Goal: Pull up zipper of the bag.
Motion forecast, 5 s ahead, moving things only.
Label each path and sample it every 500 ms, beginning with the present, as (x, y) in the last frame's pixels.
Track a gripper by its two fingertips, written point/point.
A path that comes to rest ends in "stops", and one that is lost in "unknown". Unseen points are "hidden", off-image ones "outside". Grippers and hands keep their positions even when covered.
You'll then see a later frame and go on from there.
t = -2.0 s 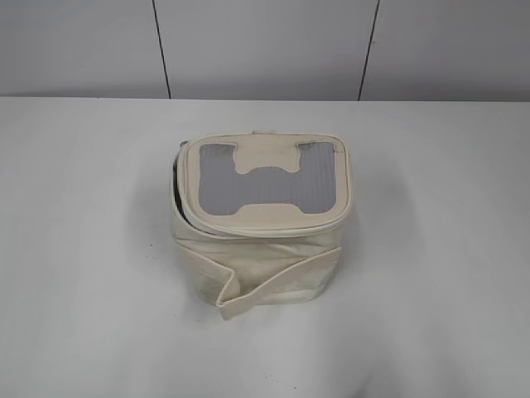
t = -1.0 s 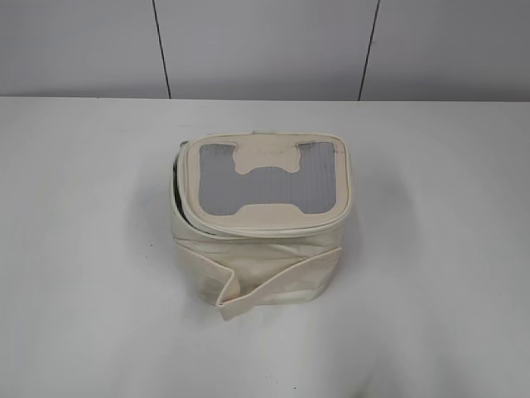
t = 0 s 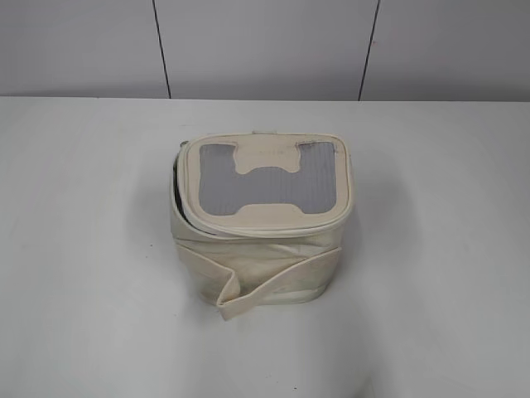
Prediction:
metal ring zipper pull: (183, 145) (183, 145) (183, 145) (183, 145) (183, 145) (183, 145) (183, 145) (177, 151) (168, 138) (171, 139) (174, 141)
robot's left gripper: outside outside (43, 186)/(61, 184) (90, 164)/(106, 165) (103, 163)/(119, 161) (107, 161)/(123, 158) (111, 165)/(125, 162) (112, 167)/(127, 163) (110, 166)/(127, 162) (112, 116)/(135, 116) (123, 115)/(142, 122)
robot's right gripper: outside outside (409, 41)/(432, 30) (284, 52)/(302, 35) (224, 90)/(241, 69) (230, 135)/(244, 116) (225, 150)/(238, 131) (224, 162)/(236, 144) (224, 150)/(226, 147) stops

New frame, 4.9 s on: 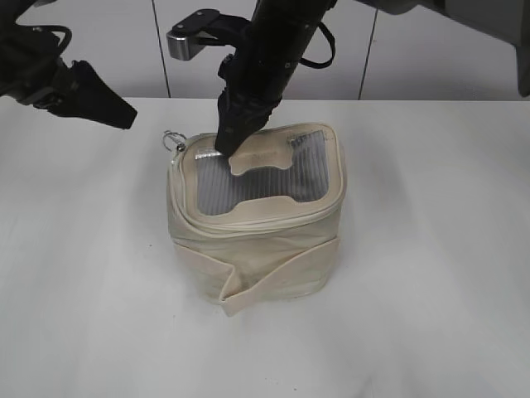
metal ring zipper pull: (174, 141) (174, 141) (174, 141) (175, 140) (180, 138) (173, 143) (169, 145) (171, 145) (167, 145) (160, 145) (154, 146)
robot's left gripper: (114, 117)/(131, 125) (134, 130)/(150, 152) (142, 141)/(158, 161) (153, 143)/(169, 162) (174, 152)/(177, 155) (146, 158)/(148, 160) (139, 147)/(156, 159) (157, 147)/(169, 160) (164, 156)/(164, 157) (153, 162)/(153, 162) (148, 171)/(148, 172)

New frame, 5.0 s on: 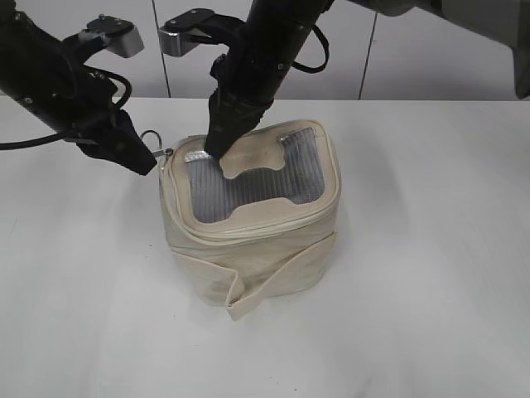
cream fabric zipper bag: (251, 211) (252, 211) (254, 211) (258, 201) (261, 197) stops
metal ring zipper pull: (154, 145) (159, 151) (158, 172) (176, 193) (243, 199) (248, 203) (252, 219) (255, 236) stops
robot's left gripper: (148, 171)/(148, 171) (152, 181)/(152, 181) (142, 204)/(142, 204) (165, 222)/(165, 222) (236, 234)/(236, 235) (238, 236)/(238, 236) (222, 217)/(237, 235) (156, 152)/(177, 167) (171, 96)/(191, 108) (221, 69)/(238, 79) (258, 87)/(273, 102)
robot's right gripper: (215, 149)/(217, 147) (216, 149)/(217, 147) (225, 144)/(227, 142) (234, 130)/(236, 129) (237, 127)/(239, 126) (237, 126)/(239, 124) (227, 122)/(248, 114) (239, 116)/(266, 108) (295, 73)/(325, 72) (327, 91)/(359, 87) (361, 125)/(395, 120)

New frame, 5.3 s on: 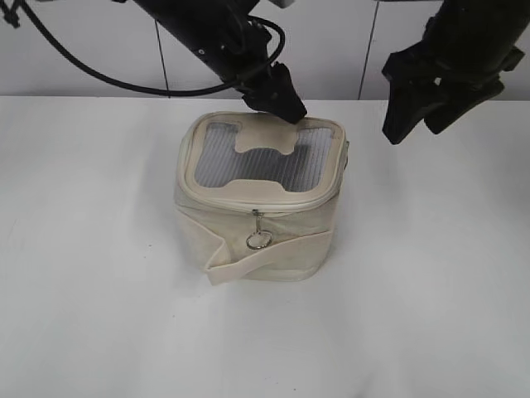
robot's left gripper: (287, 102)/(301, 120) (304, 117)/(315, 133) (304, 130)/(314, 144) (308, 139)/(309, 141) (300, 132)/(301, 133) (298, 131)/(299, 132) (297, 131)/(298, 132) (296, 130)/(297, 132) stops
robot's right gripper: (391, 137)/(428, 129) (412, 129)/(451, 120) (413, 129)/(451, 120) (403, 140)/(441, 132) (386, 165)/(420, 155) (350, 179)/(375, 165) (342, 186)/(364, 173) (333, 179)/(349, 169) (339, 179)/(340, 179) (346, 187)/(346, 186) (347, 178)/(364, 167)

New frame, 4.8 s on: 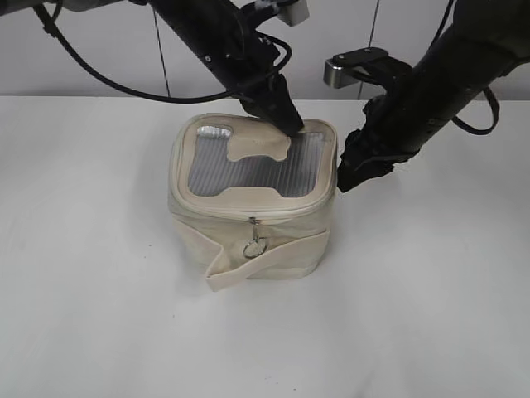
robot's right gripper: (340, 186)/(353, 178) (365, 174)/(384, 163) (350, 175)/(367, 169) (340, 161)/(363, 155) (341, 173)/(364, 165) (327, 176)/(349, 167) (325, 150)/(327, 150) (344, 187)/(344, 186) (333, 184)/(350, 178) (322, 172)/(343, 164) (321, 163)/(322, 162)

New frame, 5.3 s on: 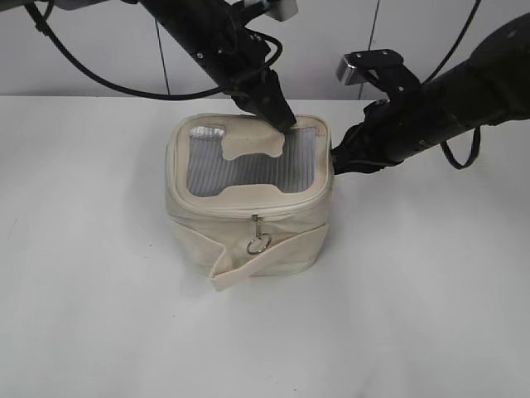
metal ring zipper pull: hidden hidden hidden hidden hidden hidden hidden (338, 164) (340, 173) (344, 182) (348, 187)
robot's right gripper: (330, 169)/(331, 168) (347, 182)/(348, 181) (344, 196)/(345, 196) (346, 183)/(361, 179) (343, 168)/(367, 160) (325, 178)/(346, 171) (322, 167)/(322, 167) (337, 177)/(337, 177) (338, 186)/(338, 186) (343, 197)/(344, 197) (352, 216)/(353, 216)

